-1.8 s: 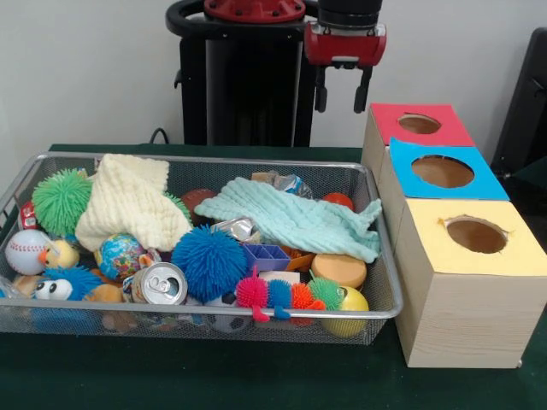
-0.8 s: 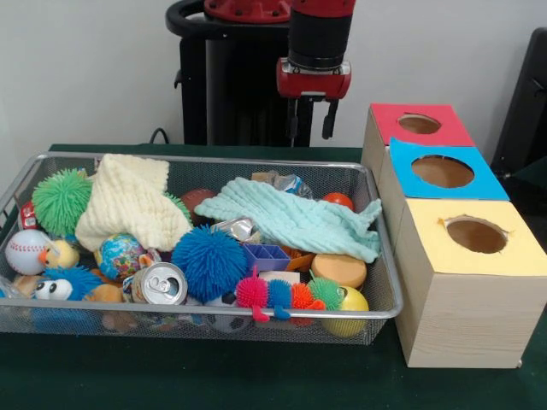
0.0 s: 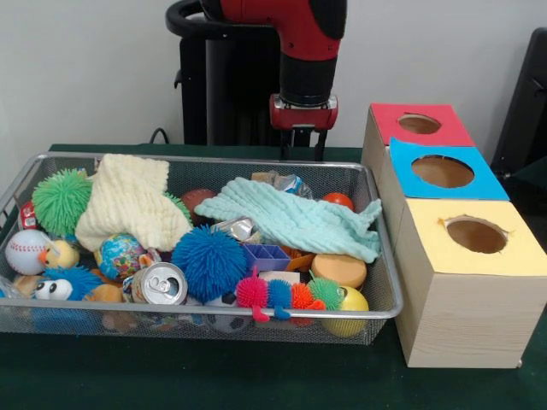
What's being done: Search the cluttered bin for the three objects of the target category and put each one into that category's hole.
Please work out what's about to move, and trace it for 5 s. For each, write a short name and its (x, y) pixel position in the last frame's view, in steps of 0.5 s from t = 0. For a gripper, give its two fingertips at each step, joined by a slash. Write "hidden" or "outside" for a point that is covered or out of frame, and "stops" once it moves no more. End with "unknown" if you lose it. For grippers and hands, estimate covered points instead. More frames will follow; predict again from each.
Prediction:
gripper: (310, 163)/(286, 164) (302, 166)/(279, 166) (298, 153)/(275, 153) (296, 126)/(272, 126) (303, 137)/(279, 137) (307, 150)/(283, 150) (307, 150)/(282, 150) (304, 153)/(279, 153) (300, 163)/(276, 163) (303, 180)/(278, 180) (317, 174)/(292, 175)

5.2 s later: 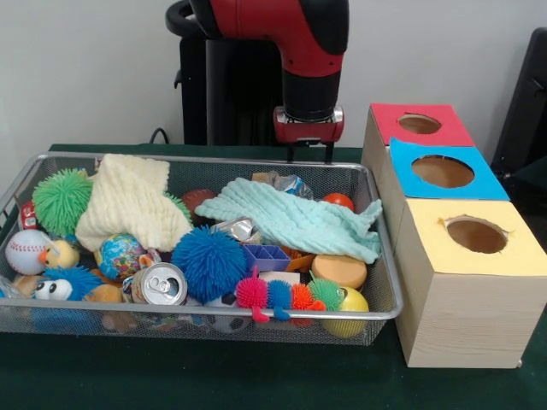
mint green towel: (295, 219) (295, 219) (295, 219) (295, 219) (295, 219) (296, 220) (298, 220) (300, 220) (301, 215) (303, 209) (304, 206)
crushed plastic bottle with blue label: (294, 196) (294, 196) (294, 196) (294, 196) (294, 196) (295, 197) (296, 199) (297, 199) (299, 191) (301, 181) (302, 178)
gripper: (318, 172)/(293, 173) (331, 144)/(304, 145) (333, 136)/(304, 136) (313, 152)/(282, 152) (259, 190)/(229, 187) (267, 209)/(238, 206) (283, 211)/(255, 209) (288, 211)/(260, 209) (292, 201)/(264, 199) (294, 184)/(266, 183) (295, 182)/(267, 181)

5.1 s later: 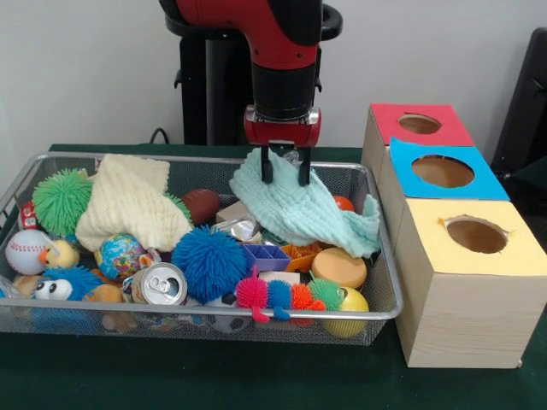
mint green towel: (304, 206) (308, 210) (310, 221) (312, 222) (311, 221) (302, 214) (264, 181) (218, 167) (185, 173) (188, 180) (181, 210)
crushed plastic bottle with blue label: (303, 178) (308, 184) (305, 198) (311, 206) (310, 206) (303, 195) (298, 190) (291, 196) stops
gripper: (296, 182)/(269, 181) (308, 191)/(281, 190) (295, 220)/(268, 218) (288, 229)/(269, 228) (277, 229)/(275, 229) (276, 206)/(274, 206) (254, 144)/(251, 143) (201, 125)/(198, 124) (165, 135)/(162, 135) (170, 143)/(167, 143) (169, 163)/(133, 160)

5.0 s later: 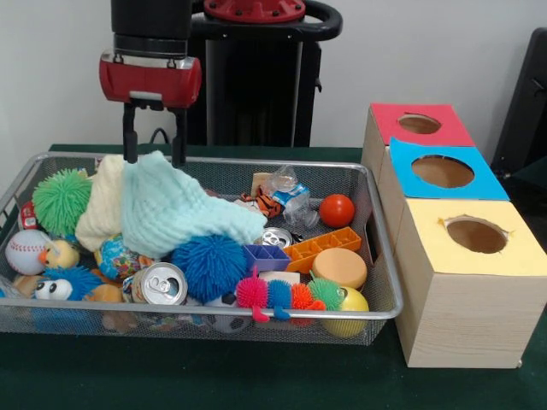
crushed plastic bottle with blue label: (291, 196) (291, 196) (291, 196) (293, 199) (297, 204) (299, 206) (301, 205) (303, 208) (299, 207) (295, 202) (297, 165)
gripper: (169, 163)/(133, 160) (185, 165)/(150, 162) (270, 176)/(238, 177) (308, 181)/(280, 185) (308, 189)/(280, 193) (301, 192)/(275, 194) (304, 196)/(278, 198) (306, 200)/(280, 203) (299, 200)/(286, 202) (297, 197)/(284, 198) (301, 157)/(287, 157)

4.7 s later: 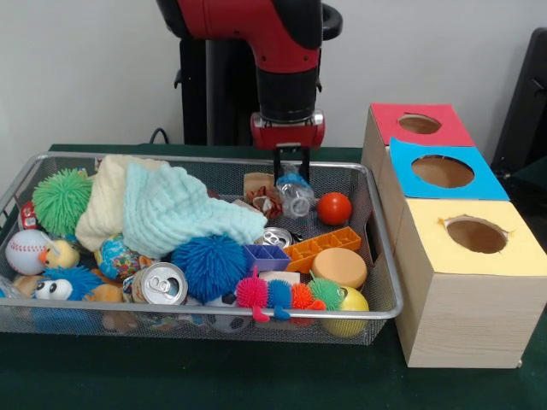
crushed plastic bottle with blue label: (294, 190) (298, 149) (315, 126) (354, 124) (386, 124) (395, 130) (410, 132) (415, 134) (425, 131) (445, 106) (462, 75)
gripper: (296, 181)/(283, 182) (304, 141)/(290, 142) (325, 117)/(317, 117) (375, 105)/(369, 105) (393, 113)/(388, 113) (407, 122)/(402, 122) (424, 124)/(419, 124) (429, 127)/(424, 127) (435, 125)/(430, 125) (461, 101)/(461, 101) (469, 65)/(469, 65)

